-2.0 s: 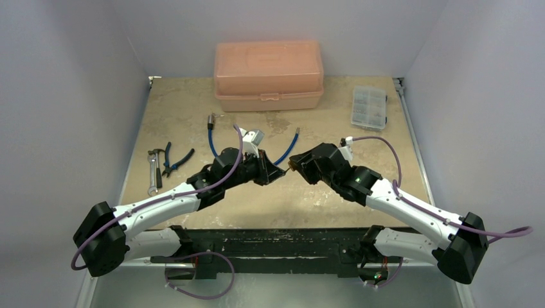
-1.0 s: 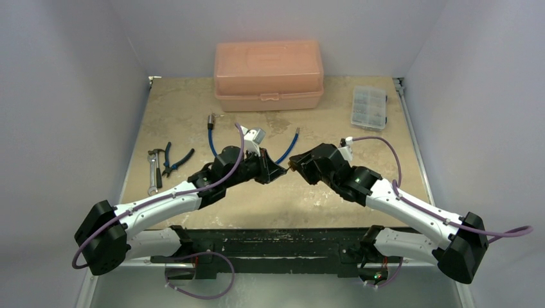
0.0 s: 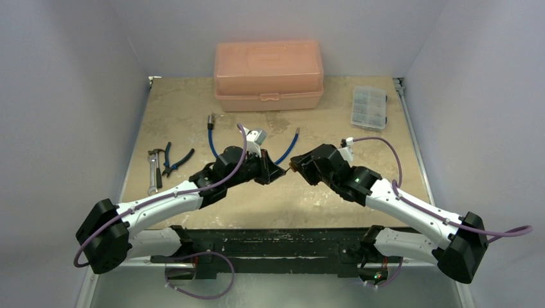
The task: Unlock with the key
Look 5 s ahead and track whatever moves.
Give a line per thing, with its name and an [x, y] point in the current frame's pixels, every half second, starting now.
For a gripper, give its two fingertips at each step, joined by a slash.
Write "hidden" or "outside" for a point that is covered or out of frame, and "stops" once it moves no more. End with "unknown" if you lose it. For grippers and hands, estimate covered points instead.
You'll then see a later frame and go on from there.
robot's left gripper: [284, 171]/[285, 171] [285, 170]/[286, 171] [286, 171]/[287, 171] [286, 170]/[287, 171] [287, 169]/[287, 170] [287, 170]/[288, 170] [287, 166]/[287, 166] [286, 165]/[287, 166] [287, 162]/[288, 163] [287, 160]/[288, 160] [279, 161]/[287, 162]

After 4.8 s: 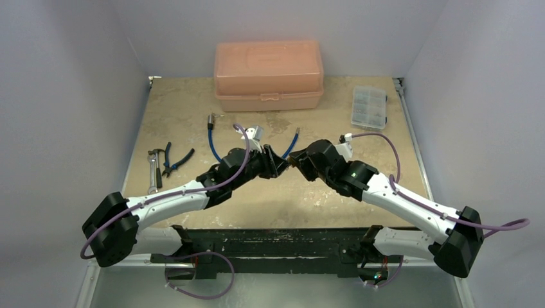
robot's left gripper: [282, 160]/[289, 161] [280, 163]/[284, 164] [285, 168]/[289, 170] [287, 169]/[290, 170] [288, 169]/[291, 170] [286, 169]/[291, 171] [286, 166]/[291, 168] [290, 164]/[293, 166] stops

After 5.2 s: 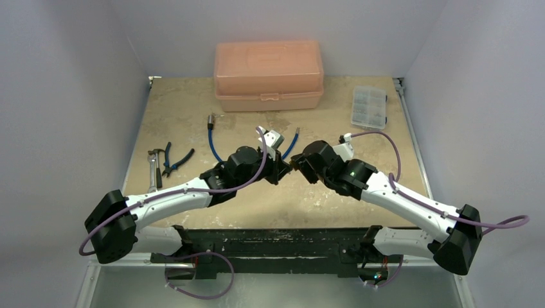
robot's left gripper: [290, 166]/[291, 167] [290, 167]/[291, 168] [290, 167]/[291, 167] [289, 163]/[290, 164] [284, 163]/[292, 171] [267, 163]/[279, 173] [281, 167]/[287, 172] [286, 168]/[287, 169] [284, 163]/[285, 163] [284, 164]/[286, 166] [287, 168]/[287, 169]

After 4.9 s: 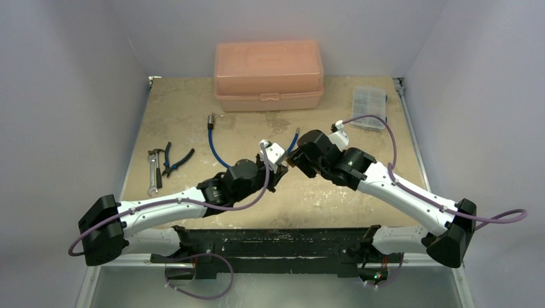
robot's left gripper: [287, 168]/[288, 169] [284, 165]/[285, 166] [281, 165]/[282, 166] [275, 164]/[284, 173] [263, 168]/[281, 183] [262, 164]/[281, 177] [272, 160]/[287, 170] [278, 159]/[290, 166] [283, 153]/[290, 158] [289, 154]/[291, 155] [288, 160]/[290, 161]

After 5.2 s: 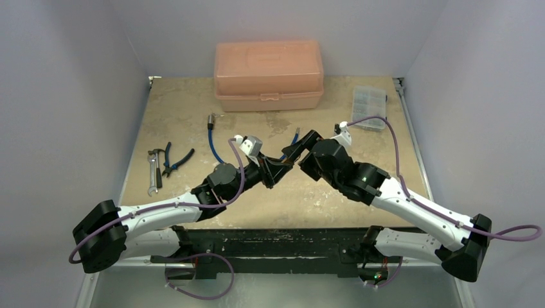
brass padlock: [285, 161] [287, 161] [288, 164] [292, 172] [294, 178] [289, 176] [285, 172] [282, 172] [281, 174] [283, 178] [284, 181]
robot's left gripper: [289, 162]/[291, 164] [288, 163]/[290, 165] [290, 168]/[292, 170] [295, 179]/[296, 180] [296, 182]/[297, 183] [289, 180]/[290, 181] [285, 178]/[287, 179] [283, 178]/[285, 180] [273, 172]/[286, 183] [233, 157]/[256, 167] [209, 159]/[236, 170]
robot's right gripper: [285, 149]/[300, 162] [288, 150]/[294, 156] [288, 153]/[293, 157] [285, 156]/[291, 158] [278, 161]/[286, 160] [279, 162]/[287, 161] [281, 167]/[286, 165] [277, 171]/[279, 170] [277, 171]/[278, 171] [281, 171]/[282, 171] [283, 175]/[284, 175]

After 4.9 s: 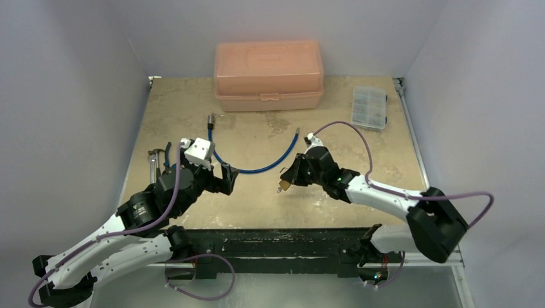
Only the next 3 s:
small silver key: [279, 190] [280, 185] [280, 179] stops
robot's left gripper: [211, 159]/[238, 170] [202, 160]/[230, 169] stops
robot's right gripper: [283, 176]/[284, 176] [282, 170]/[283, 170] [279, 164]/[286, 165] [288, 165]/[303, 167] [298, 137]/[319, 136] [318, 133]/[337, 130] [321, 130]/[340, 129]

